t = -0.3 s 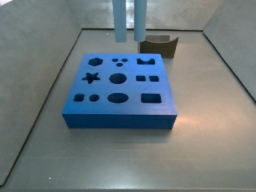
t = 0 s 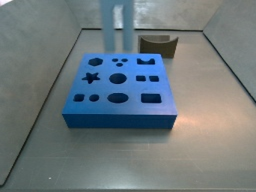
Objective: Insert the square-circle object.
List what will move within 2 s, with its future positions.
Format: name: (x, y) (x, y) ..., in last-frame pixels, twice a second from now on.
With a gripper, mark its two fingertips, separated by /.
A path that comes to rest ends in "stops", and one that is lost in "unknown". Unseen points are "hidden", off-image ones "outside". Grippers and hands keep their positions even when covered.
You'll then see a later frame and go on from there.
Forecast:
light blue square-circle peg: (117, 4) (96, 39) (79, 59) (79, 71) (79, 78)
robot gripper: outside (73, 26)/(116, 24) (58, 50)/(96, 50) (60, 63)/(96, 64) (61, 71)/(96, 72)

